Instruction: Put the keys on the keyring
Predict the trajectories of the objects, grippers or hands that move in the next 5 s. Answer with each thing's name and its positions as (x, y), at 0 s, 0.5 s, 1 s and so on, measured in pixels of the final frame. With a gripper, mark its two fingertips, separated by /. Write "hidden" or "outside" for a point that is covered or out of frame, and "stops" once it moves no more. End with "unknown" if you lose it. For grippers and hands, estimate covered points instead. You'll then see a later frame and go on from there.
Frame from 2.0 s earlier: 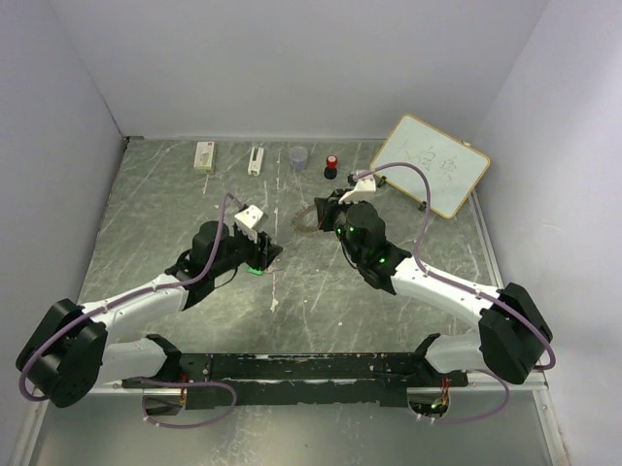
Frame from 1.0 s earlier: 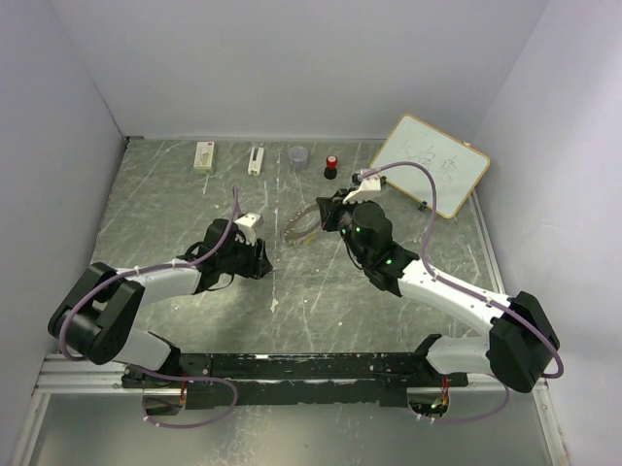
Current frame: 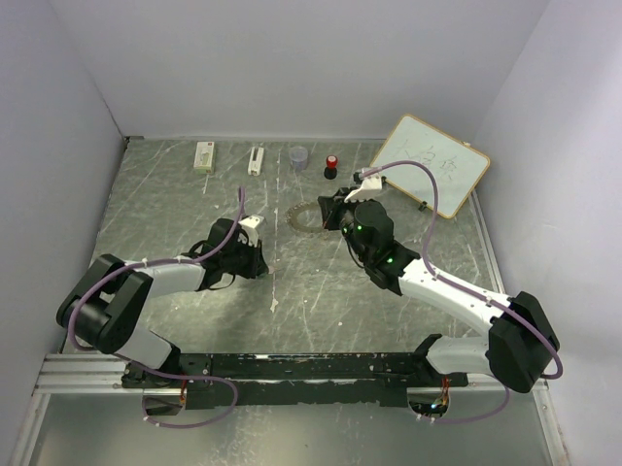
green-tagged key: (263, 273) (268, 243) (284, 216) (294, 215) (304, 214) (310, 214) (308, 214) (308, 210) stops
robot's left gripper: (265, 267)/(267, 268) (268, 234)/(268, 234) (279, 207)/(279, 207) (295, 209)/(295, 209) (307, 208)/(307, 208) (312, 204)/(312, 204) (308, 205)/(308, 205) (309, 201)/(309, 201) stops

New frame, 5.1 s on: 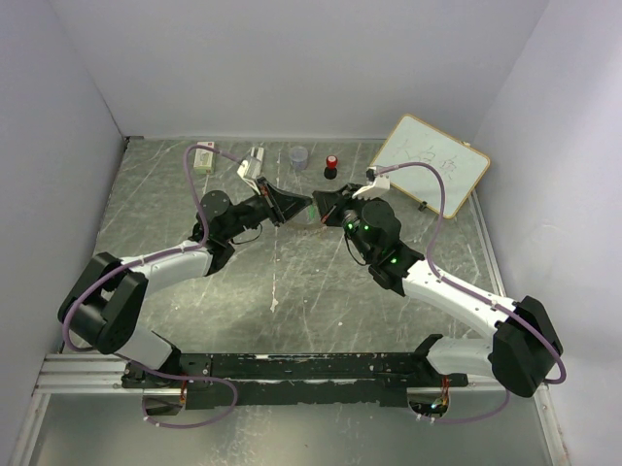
green-tagged key: (312, 210) (312, 210) (309, 208) (310, 208) (310, 208) (308, 207) (307, 207) (304, 205) (301, 202) stops
yellow-tagged key: hidden hidden (328, 232) (325, 237) (333, 242) (329, 240) (325, 238) (313, 238) (298, 239) (291, 239) (293, 245)
robot's right gripper: (315, 191)/(316, 192) (316, 191)/(317, 191) (316, 191)/(317, 191) (315, 191)/(316, 191) (317, 191)/(318, 191) (319, 190)/(320, 190) (320, 190)/(321, 190) (323, 188)/(324, 188) (323, 188)/(325, 188) (328, 190)/(330, 190) (329, 192)/(332, 192)

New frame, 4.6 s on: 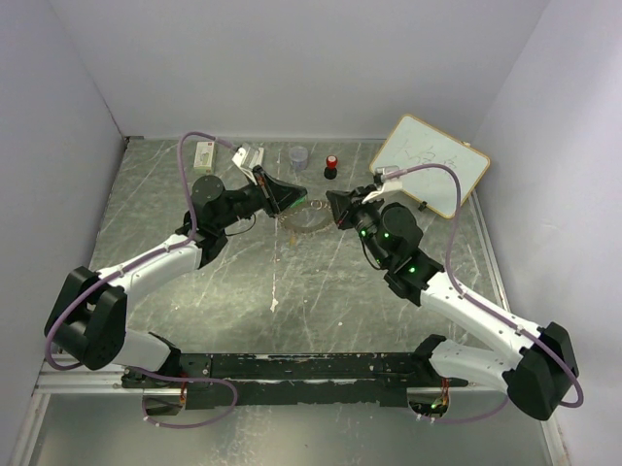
robot's right gripper: (328, 191)/(331, 190) (328, 193)/(332, 192) (315, 204)/(326, 198) (313, 208)/(325, 201) (322, 201)/(334, 195) (321, 198)/(332, 192) (318, 203)/(327, 195) (319, 203)/(329, 195) (308, 207)/(316, 200) (304, 207)/(311, 200) (303, 205)/(310, 199)

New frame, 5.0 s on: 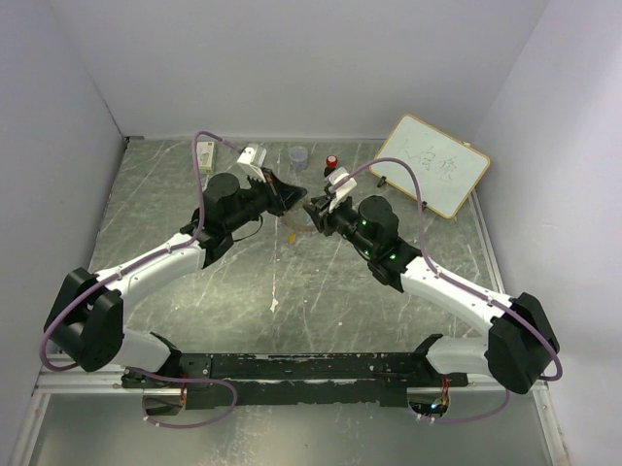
large metal keyring: (302, 216) (302, 215) (302, 215) (303, 215) (303, 213) (305, 213) (309, 213) (311, 217) (311, 219) (313, 220) (317, 223)
green-tagged key: (301, 201) (302, 200) (303, 200) (302, 198) (300, 198) (301, 201) (302, 200) (304, 203) (306, 204) (310, 206) (311, 209)
robot's left gripper: (306, 190)/(306, 190) (307, 189)/(307, 189) (307, 189)/(307, 189) (307, 186)/(307, 186) (306, 186)/(306, 186) (306, 186)/(306, 186) (307, 185)/(307, 185) (310, 190)/(310, 190) (311, 193)/(311, 193) (316, 194)/(316, 194) (318, 198)/(318, 198)
robot's right gripper: (303, 205)/(310, 199) (303, 204)/(309, 200) (303, 203)/(307, 200) (308, 199)/(309, 198) (311, 200)/(315, 197) (312, 202)/(323, 195) (325, 199)/(349, 183) (323, 200)/(343, 181) (317, 208)/(336, 186) (311, 215)/(326, 193) (310, 214)/(320, 199)

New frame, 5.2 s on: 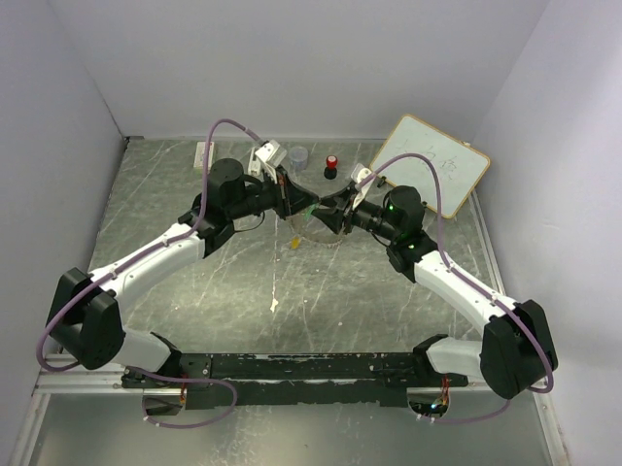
green-tagged key: (310, 211) (312, 206) (313, 206) (314, 209) (312, 212) (310, 212) (309, 211) (310, 208) (311, 204) (313, 201) (316, 200)
yellow-tagged key: (295, 242) (296, 240) (299, 240) (303, 241) (303, 244) (302, 245) (302, 247) (300, 244) (303, 237) (307, 233) (315, 228)
robot's left gripper: (319, 199)/(319, 199) (320, 196)/(320, 196) (322, 196)/(322, 196) (324, 197)/(324, 197) (323, 199)/(323, 199) (318, 194)/(321, 197) (289, 167)/(296, 170) (300, 195)/(303, 199) (305, 215)/(308, 219) (308, 208)/(311, 212) (316, 186)/(319, 189)

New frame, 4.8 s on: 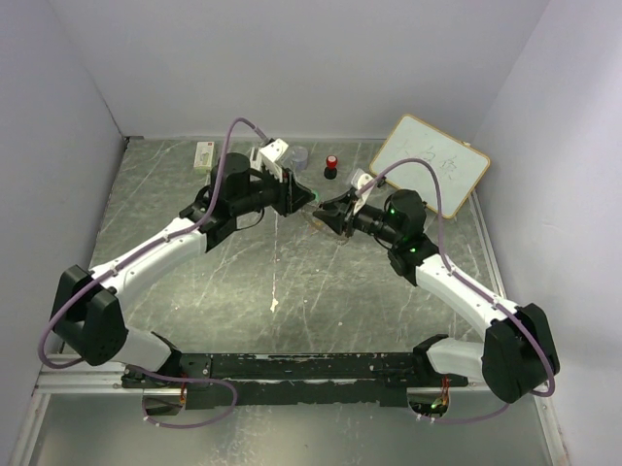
yellow-tagged key: (318, 224) (310, 236) (295, 244) (299, 243) (305, 239) (302, 241) (305, 237) (303, 238) (303, 235) (302, 234) (302, 230)
robot's left gripper: (312, 193)/(315, 196) (316, 187)/(320, 191) (299, 186)/(307, 193) (297, 199)/(306, 210) (302, 201)/(309, 213) (314, 201)/(321, 213) (320, 199)/(325, 209) (328, 203)/(329, 205) (329, 202)/(329, 202) (329, 199)/(329, 199) (327, 195)/(327, 195)

